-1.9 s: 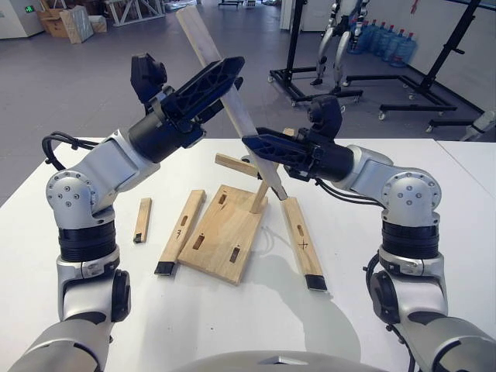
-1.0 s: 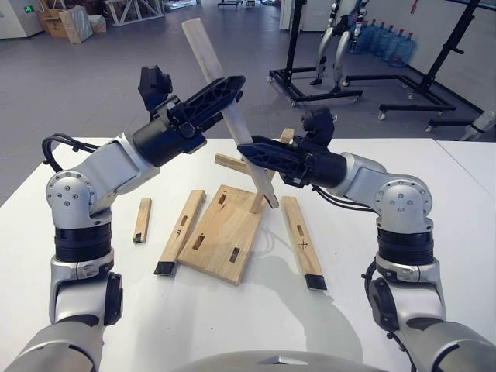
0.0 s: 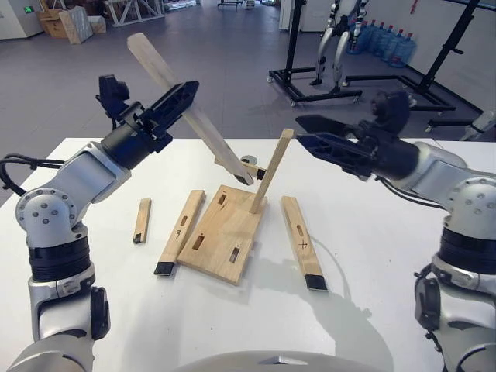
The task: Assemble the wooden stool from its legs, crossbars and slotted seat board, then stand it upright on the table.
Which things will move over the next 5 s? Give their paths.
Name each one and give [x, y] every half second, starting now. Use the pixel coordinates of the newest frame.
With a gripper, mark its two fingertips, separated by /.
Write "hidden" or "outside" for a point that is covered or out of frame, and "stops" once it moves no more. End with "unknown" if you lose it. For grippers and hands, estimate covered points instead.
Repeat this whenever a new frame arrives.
plain wooden stool leg: [191, 111] [150, 98] [147, 101] [155, 107] [157, 112] [160, 120] [169, 143] [184, 153] [201, 160] [218, 167] [223, 170]
slotted wooden seat board: [223, 233] [223, 233] [225, 232] [231, 230] [258, 237] [263, 243] stops
wooden leg marked 2: [271, 172] [270, 172] [271, 170] [269, 167] [277, 164] [288, 169] stops
wooden crossbar with black tape: [240, 166] [239, 166] [241, 165] [240, 164] [248, 169] [255, 172] stops
left gripper: [198, 83]/[189, 86] [163, 76]/[154, 80] [155, 77]/[147, 82] [164, 84]/[156, 88] [167, 91]/[159, 95] [175, 104]/[165, 106] [185, 134]/[174, 127] [198, 144]/[189, 137] [213, 149]/[206, 143] [227, 155]/[222, 149] [232, 159]/[228, 152]
right gripper: [297, 137]/[295, 119] [229, 243]/[242, 203] [212, 254]/[212, 209] [231, 264]/[219, 222] [281, 267]/[267, 224] [279, 261]/[270, 215] [279, 239]/[283, 195] [275, 237]/[281, 193] [269, 240]/[276, 197] [264, 243]/[271, 200] [260, 246]/[267, 203]

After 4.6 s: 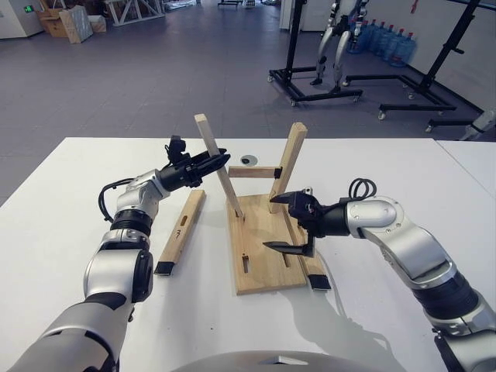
left gripper: [230, 156]/[226, 150] [233, 160]/[228, 153] [235, 164]/[231, 156] [238, 167]/[234, 158] [237, 166]/[232, 157] [235, 165]/[230, 156] [234, 164]/[228, 154] [235, 166]/[229, 156] [236, 168]/[230, 157] stops
right gripper: [263, 243]/[270, 201] [259, 247]/[266, 203] [256, 250]/[262, 206] [253, 253]/[258, 208] [256, 258]/[258, 213] [259, 262]/[258, 217] [263, 266]/[258, 222] [252, 268]/[250, 222] [245, 270]/[243, 223] [256, 273]/[248, 228] [265, 271]/[257, 225]

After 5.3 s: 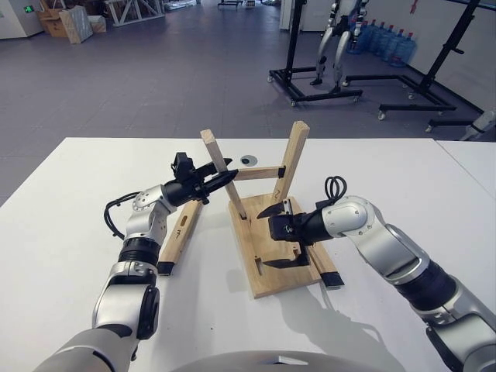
left gripper: [238, 170]/[232, 160] [228, 168]/[224, 160] [229, 164]/[226, 157] [231, 159]/[227, 154] [235, 160]/[230, 155] [237, 162]/[233, 156] [234, 156]/[230, 149] [238, 159]/[234, 152] [239, 159]/[235, 153] [235, 156]/[231, 151] [236, 164]/[231, 157]
right gripper: [263, 263]/[257, 217] [259, 248]/[258, 204] [256, 250]/[255, 206] [254, 253]/[253, 208] [252, 253]/[252, 208] [251, 257]/[251, 212] [250, 258]/[250, 212] [249, 259]/[249, 213] [251, 258]/[250, 213] [261, 254]/[258, 212] [257, 261]/[251, 217]

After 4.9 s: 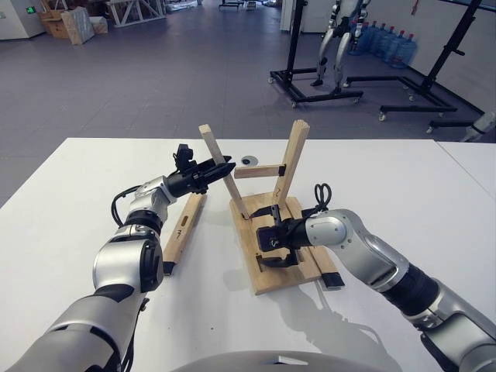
plain wooden stool leg: [226, 174] [227, 174] [228, 175] [229, 176] [228, 176] [228, 178] [231, 179] [236, 178] [240, 180] [242, 182] [243, 184]
slotted wooden seat board: [273, 241] [275, 243] [276, 245] [278, 246] [278, 246] [278, 246] [278, 246] [279, 246] [281, 248] stops
wooden leg marked 2: [290, 165] [291, 166] [293, 167] [295, 168] [291, 167] [291, 167] [292, 167] [294, 168] [298, 169] [300, 170] [302, 171]
wooden crossbar with black tape: [260, 171] [261, 173] [262, 174] [263, 176] [261, 175] [261, 174] [263, 174] [265, 174] [268, 176] [270, 177] [271, 179]
left gripper: [236, 164]/[231, 157] [237, 164]/[232, 158] [238, 165]/[234, 158] [239, 166]/[236, 158] [238, 167]/[234, 159] [238, 169]/[235, 160] [242, 171]/[239, 161] [248, 173]/[246, 161] [252, 175]/[248, 164] [254, 177]/[249, 166] [255, 180]/[250, 169]
right gripper: [257, 260]/[250, 216] [259, 262]/[253, 218] [261, 264]/[255, 220] [263, 266]/[257, 222] [264, 265]/[257, 222] [264, 265]/[257, 222] [264, 265]/[257, 222] [264, 265]/[257, 222] [261, 245]/[257, 202] [254, 161]/[269, 112] [252, 147]/[271, 102]

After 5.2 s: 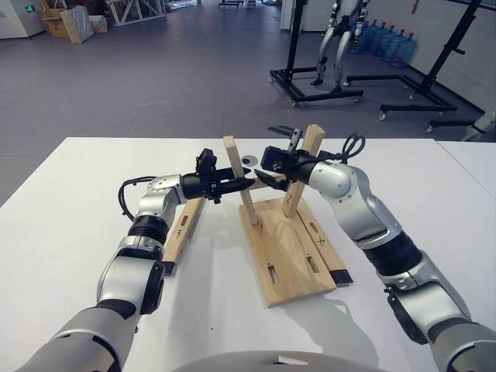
short wooden crossbar with black tip: hidden hidden hidden hidden hidden hidden [143, 220] [142, 220] [141, 220] [139, 214] [135, 200]
left gripper: [255, 181]/[250, 170] [259, 184]/[255, 173] [260, 188]/[256, 176] [262, 185]/[256, 173] [260, 184]/[255, 173] [262, 189]/[252, 171] [187, 126]/[162, 109] [171, 163]/[150, 155] [155, 201]/[139, 200] [144, 218]/[131, 221] [141, 204]/[129, 205]
right gripper: [254, 170]/[268, 129] [258, 146]/[278, 104] [260, 167]/[275, 129] [255, 157]/[277, 117] [253, 154]/[280, 119] [249, 157]/[277, 124] [284, 40]/[329, 4] [317, 78]/[348, 55] [349, 115]/[366, 107] [368, 136]/[376, 136] [367, 131]/[375, 131]

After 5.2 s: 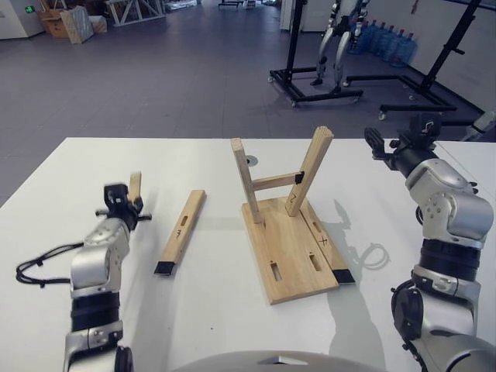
short wooden crossbar with black tip: [133, 195] [216, 21] [237, 52] [251, 76] [252, 87] [310, 74] [401, 97] [348, 206] [341, 202] [336, 208] [336, 210]
left gripper: [139, 198]/[128, 198] [227, 28]/[205, 18] [244, 64]/[224, 55] [255, 91]/[236, 83] [257, 105]/[237, 96] [194, 91]/[175, 85] [72, 68]/[60, 72] [99, 121]/[90, 125] [115, 132]/[106, 136] [120, 134]/[111, 139] [121, 134]/[112, 139]
right gripper: [367, 129]/[375, 129] [283, 0]/[298, 0] [257, 5]/[273, 6] [244, 24]/[259, 24] [247, 52]/[263, 52] [313, 39]/[328, 39] [412, 67]/[424, 67] [348, 185]/[359, 187] [341, 180]/[351, 183] [335, 185]/[345, 187] [335, 188]/[345, 190]

